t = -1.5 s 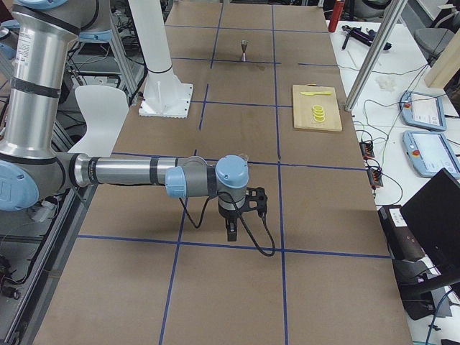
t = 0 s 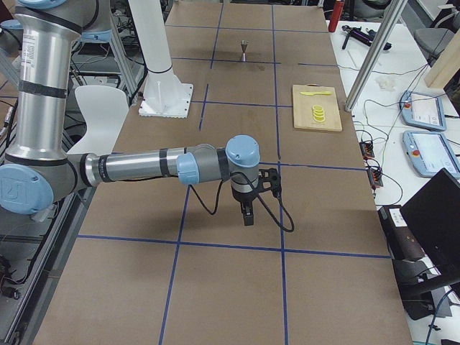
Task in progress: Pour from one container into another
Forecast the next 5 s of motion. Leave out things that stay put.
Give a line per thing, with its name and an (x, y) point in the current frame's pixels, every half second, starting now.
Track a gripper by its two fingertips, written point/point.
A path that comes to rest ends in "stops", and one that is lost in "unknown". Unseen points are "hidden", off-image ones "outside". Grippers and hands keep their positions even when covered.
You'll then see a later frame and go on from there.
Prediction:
robot's left gripper: outside outside outside outside outside/(268, 2) (269, 16)/(264, 23) (259, 32)/(256, 39) (251, 36)/(248, 43) (247, 39)/(244, 46) (245, 42)/(242, 49) (245, 45)/(241, 52)
robot's right gripper: (243, 199)/(247, 222) (251, 188)/(257, 211) (255, 183)/(262, 205) (261, 176)/(266, 198) stops

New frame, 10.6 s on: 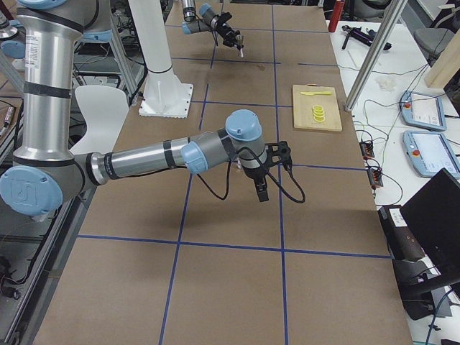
steel jigger: (240, 47) (244, 55) (248, 63) (252, 71) (253, 74) (254, 78) stops
robot's left gripper: (241, 49)/(239, 51) (241, 52)/(238, 53) (246, 59)/(243, 60) (253, 73)/(250, 74) (256, 83)/(252, 84) stops
robot's right gripper: (261, 175)/(265, 198) (260, 176)/(265, 199) (260, 177)/(265, 200) (261, 176)/(266, 199) (263, 174)/(267, 197) (265, 160)/(267, 182) (264, 138)/(264, 156) (259, 134)/(258, 150) (251, 139)/(250, 153) (247, 145)/(246, 159) (246, 146)/(245, 160)

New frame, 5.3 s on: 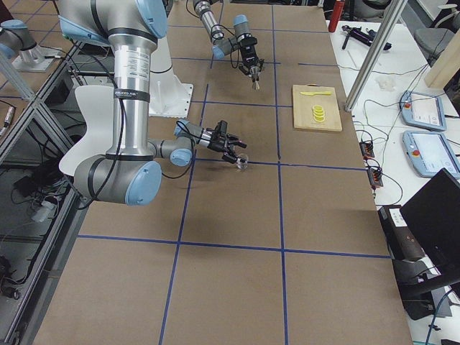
small clear glass cup: (242, 162) (242, 162) (242, 162) (242, 162) (242, 162) (242, 162) (243, 160) (243, 159) (244, 158) (244, 154) (245, 150)
robot's right gripper: (246, 147)/(245, 161) (247, 151)/(246, 164) (247, 153)/(246, 166) (247, 158)/(246, 169) (247, 160)/(246, 170) (247, 160)/(245, 170) (246, 159)/(245, 169) (247, 160)/(246, 167) (248, 157)/(247, 165) (248, 150)/(249, 158) (250, 153)/(251, 160)

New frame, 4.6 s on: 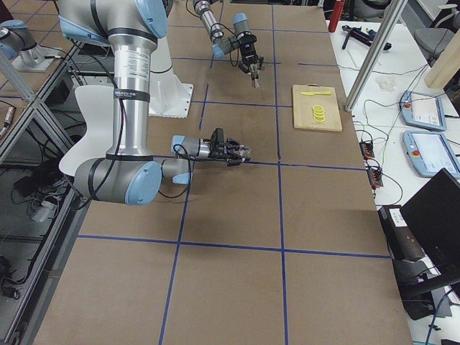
small clear glass cup: (244, 153) (246, 149) (247, 146) (249, 136) (253, 121) (256, 105) (256, 93) (255, 82) (254, 76) (254, 72) (253, 69)
robot's left gripper: (256, 80)/(252, 81) (255, 78)/(251, 79) (254, 78)/(251, 79) (254, 78)/(250, 79) (253, 78)/(249, 79) (253, 78)/(249, 79) (252, 80)/(248, 81) (251, 80)/(247, 81) (251, 81)/(247, 82) (250, 81)/(246, 82) (247, 83)/(243, 83)
robot's right gripper: (249, 150)/(250, 158) (250, 153)/(251, 160) (250, 147)/(252, 154) (252, 133)/(254, 140) (256, 120)/(258, 126) (260, 105)/(262, 110) (261, 89)/(263, 92) (259, 84)/(261, 85) (256, 78)/(259, 78) (255, 75)/(257, 75) (255, 74)/(257, 73)

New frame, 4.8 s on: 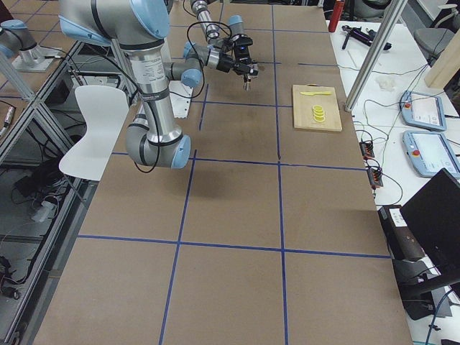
robot's right gripper: (255, 74)/(257, 74) (255, 73)/(257, 72) (255, 72)/(257, 70) (255, 70)/(257, 68) (254, 71)/(257, 69) (254, 70)/(257, 66) (254, 68)/(257, 63) stops

